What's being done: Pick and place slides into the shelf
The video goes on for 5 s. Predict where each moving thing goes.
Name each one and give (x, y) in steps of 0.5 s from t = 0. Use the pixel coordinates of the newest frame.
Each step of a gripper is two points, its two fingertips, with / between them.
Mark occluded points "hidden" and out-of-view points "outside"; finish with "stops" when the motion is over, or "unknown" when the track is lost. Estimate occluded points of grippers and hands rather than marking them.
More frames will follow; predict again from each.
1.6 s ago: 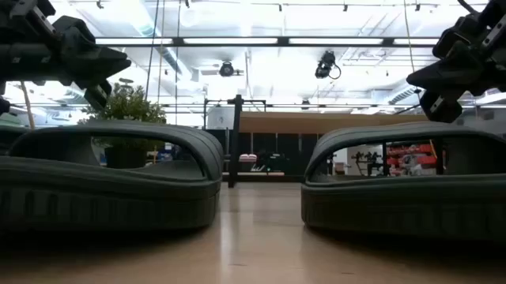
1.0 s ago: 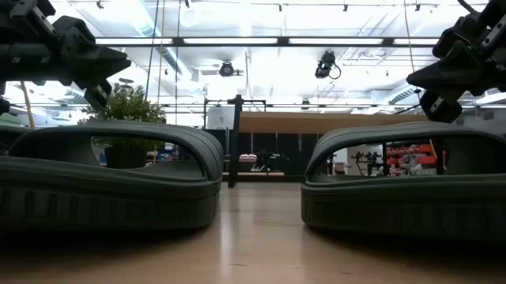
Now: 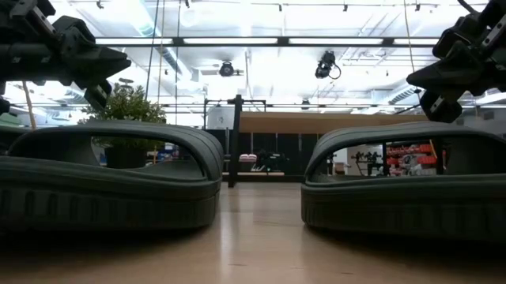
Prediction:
robot's left gripper: (129, 65)/(126, 59) (129, 65)/(126, 59) (129, 65)/(125, 59) (129, 65)/(126, 60) (129, 65)/(126, 59) (129, 65)/(125, 59) (129, 65)/(126, 59) (129, 64)/(126, 60) (132, 58)/(128, 55) (135, 36)/(133, 33) (155, 17)/(154, 11)
robot's right gripper: (409, 81)/(408, 82) (409, 81)/(408, 82) (409, 81)/(408, 82) (409, 81)/(408, 82) (409, 81)/(408, 82) (409, 81)/(408, 82) (409, 81)/(408, 82) (409, 80)/(408, 81) (401, 83)/(401, 83) (392, 64)/(392, 65) (385, 24)/(385, 25)

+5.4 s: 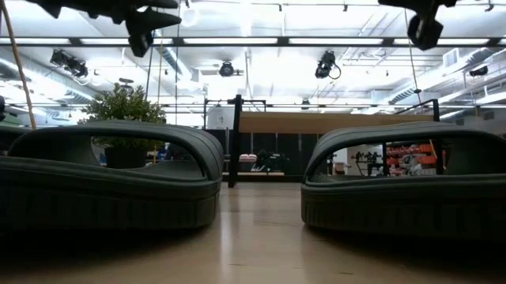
pink slide sandal: hidden hidden hidden hidden hidden hidden hidden hidden (503, 131) (488, 80) (452, 54)
robot's left gripper: (181, 21)/(178, 7) (202, 15)/outside (187, 10)/outside (107, 31)/outside (56, 73)/(45, 46) (80, 82)/(73, 60) (94, 84)/(90, 66) (97, 85)/(93, 68) (106, 86)/(103, 70) stops
robot's right gripper: outside/(376, 3) outside/(414, 1) (424, 2)/(417, 19) (427, 8)/(419, 32) outside/(488, 41) outside outside outside outside outside (468, 35)/(467, 36)

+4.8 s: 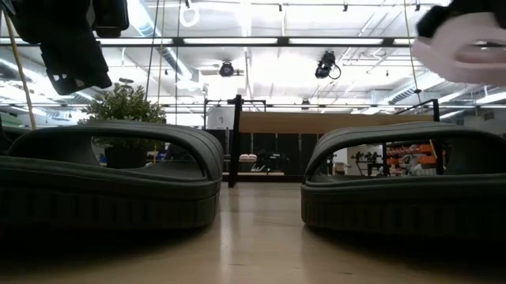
pink slide sandal: (468, 50) (427, 60) (393, 63) (359, 66) (380, 84) (394, 98) (396, 99) (398, 101) stops
robot's left gripper: (107, 85)/(105, 73) (107, 84)/(105, 74) (107, 83)/(106, 75) (106, 83)/(106, 75) (114, 85)/(113, 79) (115, 85)/(115, 80) (115, 85)/(115, 80) (115, 84)/(115, 81) (115, 84)/(115, 81) (116, 85)/(116, 81) (122, 86)/(122, 82)
robot's right gripper: outside/(504, 29) (436, 46)/(435, 47) (396, 75)/(395, 75) (370, 54)/(370, 55) (393, 76)/(392, 76) (403, 87)/(402, 87) (406, 88)/(403, 90) (408, 90)/(401, 92) (411, 90)/(402, 90) (389, 65)/(380, 73) (377, 74)/(366, 80)

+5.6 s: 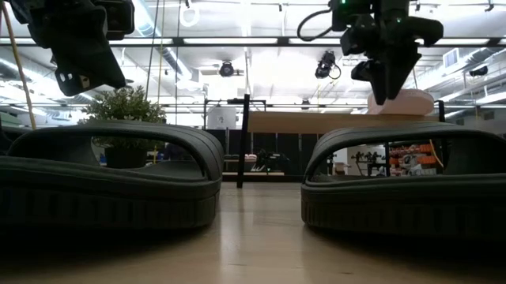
pink slide sandal: hidden hidden hidden hidden hidden hidden hidden hidden hidden (14, 49) (98, 37)
robot's left gripper: (122, 85)/(122, 82) (123, 86)/(123, 82) (88, 80)/(88, 72) outside outside outside outside outside outside outside outside
robot's right gripper: (391, 99)/(381, 104) (405, 82)/(394, 86) (418, 61)/(408, 67) (427, 40)/(416, 49) (433, 56)/(418, 68) (450, 67)/(431, 84) (394, 17)/(374, 35) outside/(362, 19) (377, 3)/(365, 20) outside outside

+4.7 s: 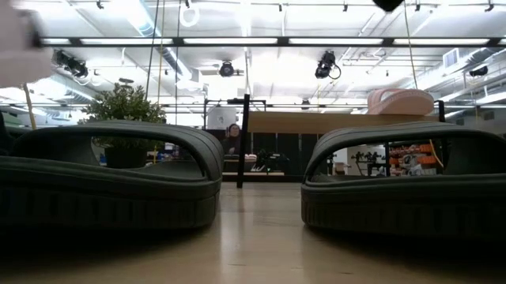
pink slide sandal: (14, 49) (153, 30) (272, 17) (304, 31) (310, 48) (325, 49) (326, 35) (327, 52) (329, 59) (330, 75) (333, 82)
robot's left gripper: outside outside outside (297, 17)/(297, 16) (303, 35)/(303, 34) (319, 35)/(319, 34) (320, 23)/(320, 22) (322, 47)/(321, 47) (325, 38)/(325, 38) (321, 66)/(321, 66) (326, 64)/(326, 64)

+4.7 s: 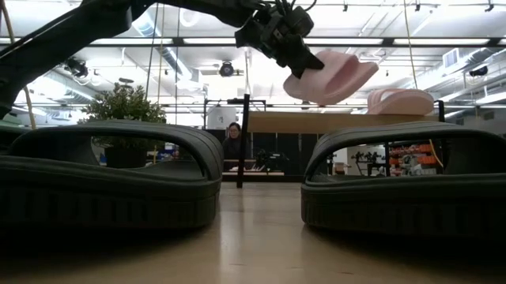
pink slide sandal: (330, 78) (335, 84) (340, 89) (340, 93) (342, 95) (342, 93) (349, 100) stops
robot's left gripper: (323, 65)/(323, 64) (329, 73)/(329, 73) (335, 78)/(335, 77) (338, 86)/(337, 83) (340, 91)/(338, 89) (337, 82)/(336, 86) (327, 81)/(324, 85) (318, 67)/(317, 68) (285, 48)/(286, 41) (258, 39)/(261, 27) (232, 18)/(238, 7)

